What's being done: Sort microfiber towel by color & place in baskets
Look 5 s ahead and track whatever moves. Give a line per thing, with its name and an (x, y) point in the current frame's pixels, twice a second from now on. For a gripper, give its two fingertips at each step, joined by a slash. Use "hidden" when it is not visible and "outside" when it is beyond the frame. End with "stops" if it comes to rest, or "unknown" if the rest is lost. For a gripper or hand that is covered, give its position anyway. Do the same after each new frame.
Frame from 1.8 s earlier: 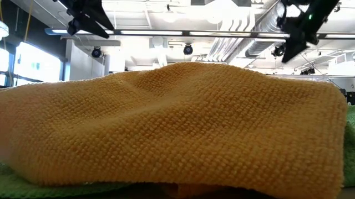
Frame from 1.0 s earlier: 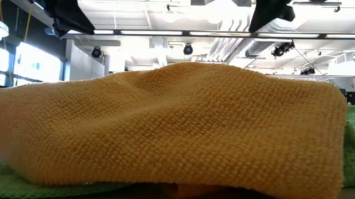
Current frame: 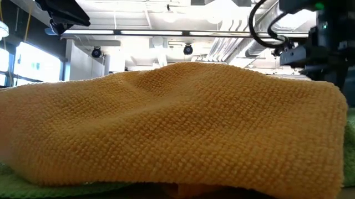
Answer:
green microfiber towel: (347, 121) (331, 91) (316, 61) (239, 47) (199, 38) (195, 29) (182, 27) (150, 29) (118, 32) hidden hidden
robot's left gripper: (90, 25)/(89, 22) (89, 23)/(88, 20) (92, 23)/(91, 18) outside outside outside (196, 11)/(201, 2) (185, 0)/outside outside outside outside
robot's right gripper: (329, 114)/(347, 114) (338, 101)/(341, 101) (293, 4)/(294, 4) outside outside outside outside outside (217, 23)/(217, 28) (221, 43)/(224, 48) (201, 7)/(207, 19)

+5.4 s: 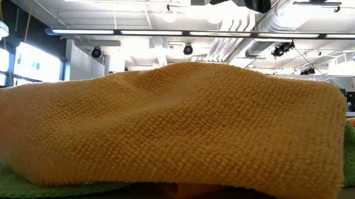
robot's right gripper: outside/(212, 1) outside outside outside outside outside outside outside outside stops

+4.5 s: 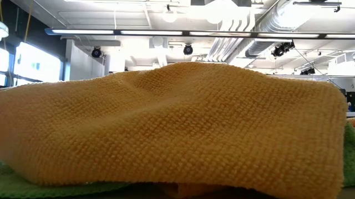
orange microfiber towel: hidden hidden hidden hidden hidden hidden hidden (240, 86) (251, 86) (265, 86) (279, 86)
robot's left gripper: outside outside outside outside outside outside (87, 10)/(87, 8) (103, 29)/(103, 28) (121, 37)/(121, 37) (145, 50)/(145, 50) (146, 61)/(146, 61)
robot's right gripper: outside outside outside (213, 17)/(221, 27) (184, 66)/(189, 71) (191, 115)/(189, 114) (198, 144)/(195, 140) (219, 94)/(219, 94) (244, 37)/(243, 37) (279, 47)/(279, 47) (278, 78)/(278, 78)

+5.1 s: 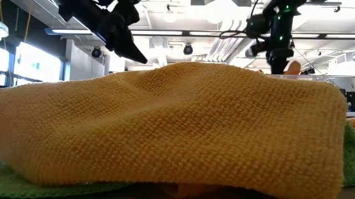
robot's left gripper: (146, 62)/(146, 62) (147, 63)/(147, 63) (147, 64)/(147, 64) (147, 64)/(147, 64) (144, 67)/(144, 67) (138, 62)/(142, 60) (116, 102)/(126, 103) (118, 95)/(128, 96) (124, 96)/(132, 97) (107, 105)/(113, 110) (115, 84)/(124, 86)
robot's right gripper: (273, 83)/(273, 83) (278, 106)/(277, 106) (265, 89)/(265, 89) (269, 77)/(269, 76) (268, 54)/(274, 56) (274, 44)/(282, 46) (272, 42)/(280, 45) (271, 42)/(279, 45) stops

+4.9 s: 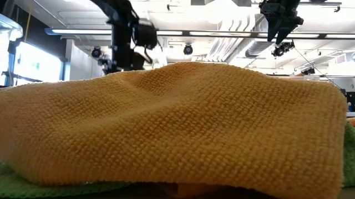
green microfiber towel: hidden hidden hidden hidden hidden hidden (62, 34) (37, 20) hidden hidden hidden
robot's left gripper: (114, 90)/(122, 93) (96, 71)/(108, 72) (76, 99)/(91, 99) (66, 125)/(82, 126) (89, 120)/(90, 120) (82, 44)/(82, 44) outside outside outside outside outside

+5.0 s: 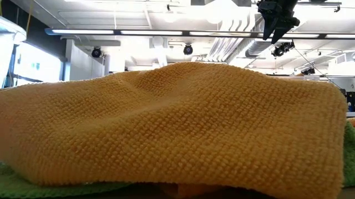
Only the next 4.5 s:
clear plastic basket: (9, 51) (4, 50) (1, 50) stops
robot's left gripper: outside outside outside outside outside outside outside (97, 14)/(94, 10) (102, 42)/(98, 39) (96, 46)/(89, 42)
robot's right gripper: (264, 40)/(272, 44) (264, 40)/(272, 44) (264, 40)/(272, 44) (264, 40)/(272, 44) (264, 40)/(272, 44) (259, 34)/(265, 41) (244, 11)/(247, 22) (226, 17)/(234, 30) (211, 16)/(214, 32) (193, 77)/(202, 89)

